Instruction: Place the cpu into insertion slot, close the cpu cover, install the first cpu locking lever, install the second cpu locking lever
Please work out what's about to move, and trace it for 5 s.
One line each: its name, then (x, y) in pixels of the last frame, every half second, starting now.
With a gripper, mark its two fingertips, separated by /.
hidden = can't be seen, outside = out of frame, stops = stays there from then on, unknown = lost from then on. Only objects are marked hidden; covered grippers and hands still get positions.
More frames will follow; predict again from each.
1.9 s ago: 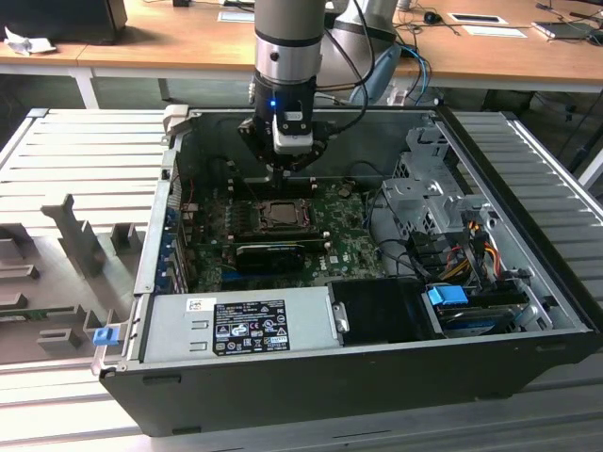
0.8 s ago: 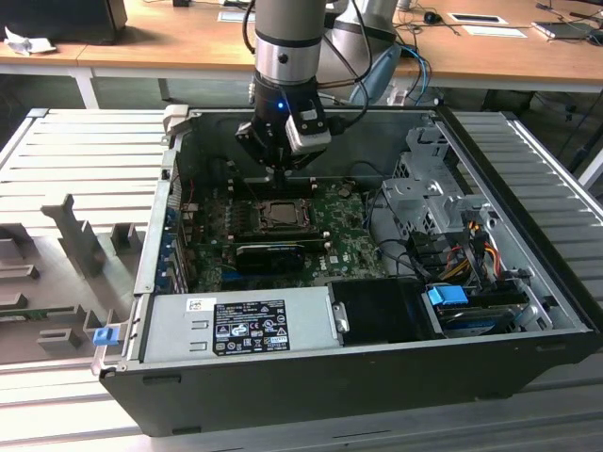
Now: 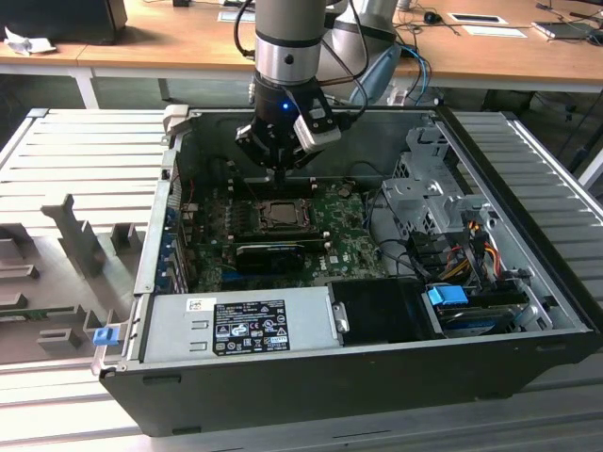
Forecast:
gripper: (283, 197)/(282, 197) (276, 198)/(275, 198) (270, 198)/(270, 198) (257, 200)/(257, 200) (246, 202)/(246, 202) (238, 202)/(237, 202) (235, 199)/(235, 199) (234, 196)/(234, 196) (234, 193)/(234, 193) (237, 193)/(237, 193) (241, 192)/(241, 192)

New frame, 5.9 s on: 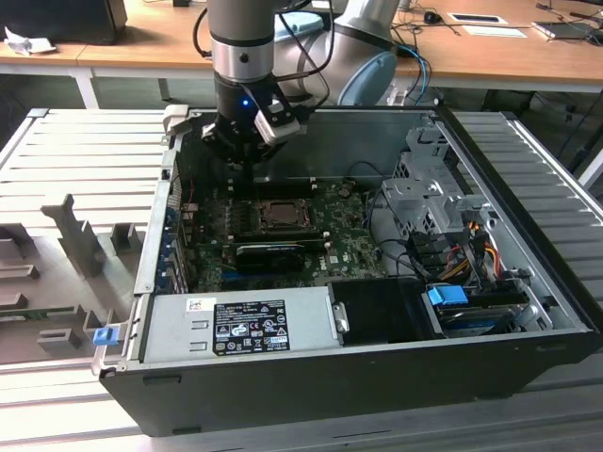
metal cpu locking lever: (255, 183) (275, 190) (279, 191) stops
gripper: (251, 192)/(251, 192) (263, 191)/(263, 191) (274, 192)/(274, 192) (274, 189)/(274, 189) (275, 192)/(275, 192) (278, 194)/(278, 194) (280, 194)/(280, 194) (281, 195)/(280, 195) (283, 198)/(283, 198) stops

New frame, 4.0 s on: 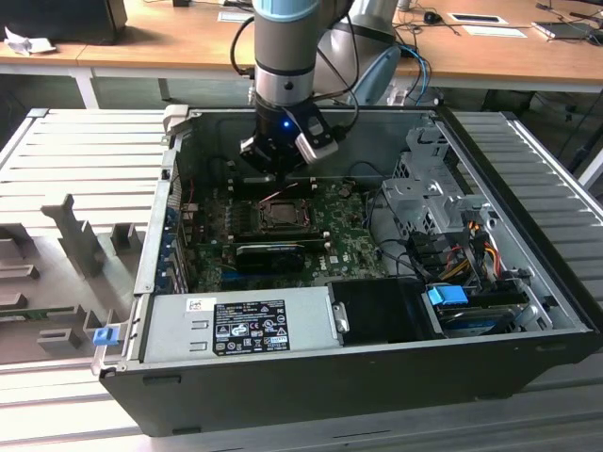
gripper: (283, 198)/(283, 198) (286, 198)/(285, 198) (287, 200)/(286, 200) (287, 199)/(287, 199) (290, 200)/(290, 200) (292, 202)/(292, 202) stops

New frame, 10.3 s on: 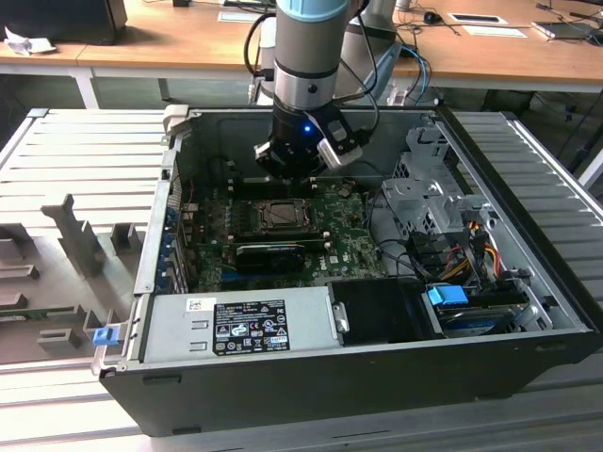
gripper: (298, 205)/(298, 205) (300, 215)/(300, 215) (302, 222)/(301, 222) (301, 228)/(301, 228) (292, 231)/(291, 231) (284, 232)/(284, 232) (279, 235)/(279, 235) (277, 236)/(277, 236) (272, 240)/(271, 240) stops

